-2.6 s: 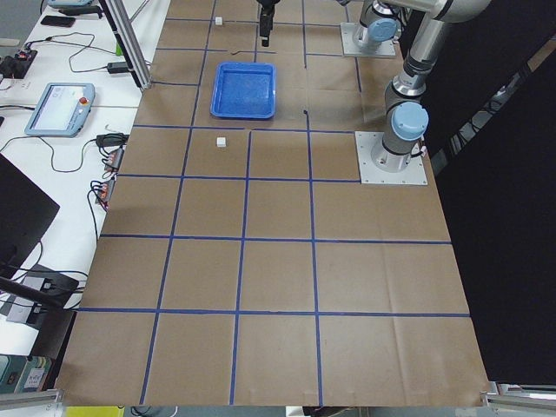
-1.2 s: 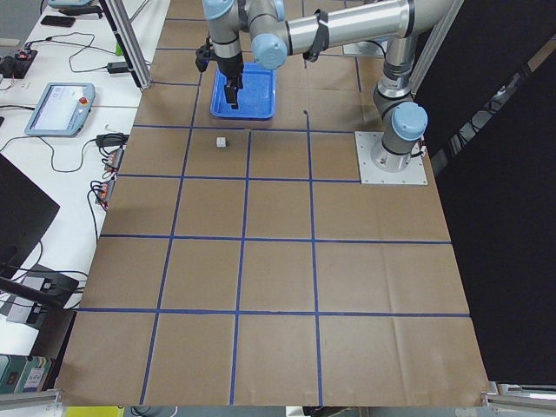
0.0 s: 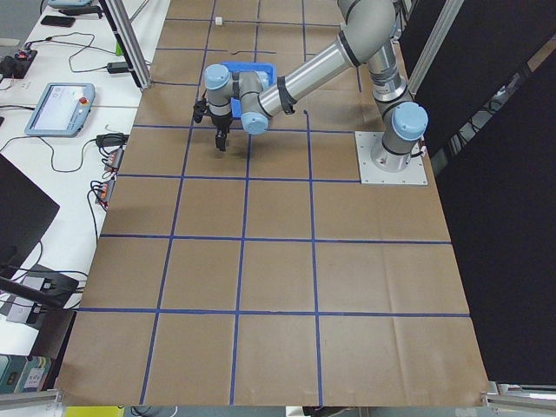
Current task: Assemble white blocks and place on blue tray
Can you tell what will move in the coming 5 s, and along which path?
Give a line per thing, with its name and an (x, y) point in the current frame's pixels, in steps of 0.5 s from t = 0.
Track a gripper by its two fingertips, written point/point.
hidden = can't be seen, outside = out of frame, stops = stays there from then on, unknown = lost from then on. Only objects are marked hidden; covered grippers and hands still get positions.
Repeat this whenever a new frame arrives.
white block: (222, 142) (222, 142) (222, 129) (222, 115) (228, 103) (238, 93) (246, 91) (247, 93) stops
robot's left gripper: (223, 151)/(227, 134) (221, 151)/(224, 139) (220, 148)/(221, 141) (219, 121)/(223, 115) (232, 95)/(238, 92) (237, 94)/(245, 94) (244, 95)/(251, 95) (243, 97)/(254, 97) (238, 83)/(259, 83) (252, 57)/(275, 53) (255, 55)/(277, 46)
robot's right gripper: outside outside outside outside (240, 1)/outside (230, 7)/(215, 2) (221, 13)/(204, 11) (223, 19)/(206, 18) (227, 25)/(211, 25) stops

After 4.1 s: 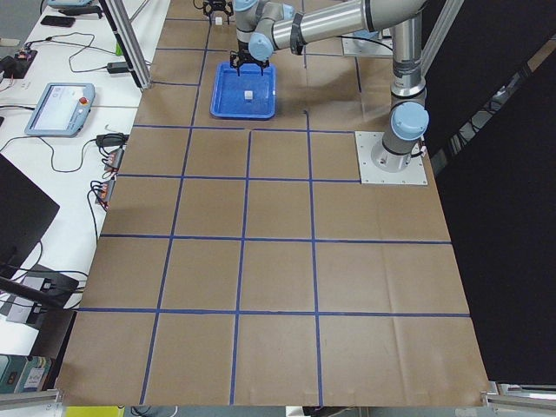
white block: (219, 21) (218, 20) (217, 20) (216, 19) (217, 28) (217, 38) (225, 64) (234, 75) (243, 84) (248, 89) (248, 89)
robot's left gripper: (240, 77)/(261, 76) (255, 53)/(279, 49) (256, 54)/(276, 44) (264, 54)/(271, 38) stops
robot's right gripper: (228, 26)/(212, 26) (226, 24)/(212, 24) (222, 23)/(213, 23) (220, 20)/(213, 20) (217, 16)/(210, 15) (222, 38)/(214, 38) (230, 67)/(222, 66) (246, 85)/(238, 84) (252, 90)/(245, 89) stops

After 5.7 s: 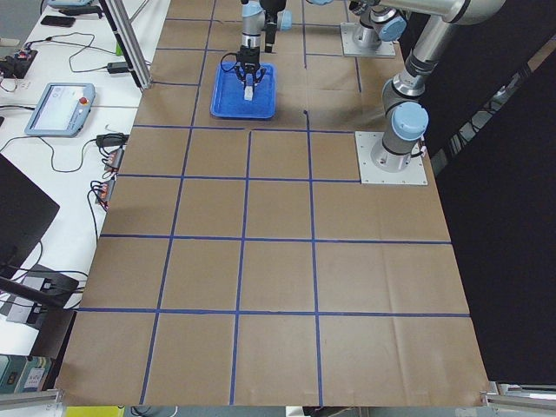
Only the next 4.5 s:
robot's right gripper: (254, 93)/(246, 92) (254, 93)/(247, 92) (255, 94)/(248, 93) (255, 94)/(247, 93) (255, 94)/(247, 93) (255, 94)/(246, 93) (257, 92)/(243, 91) (251, 75)/(234, 70) (250, 45)/(237, 35) (259, 8)/outside

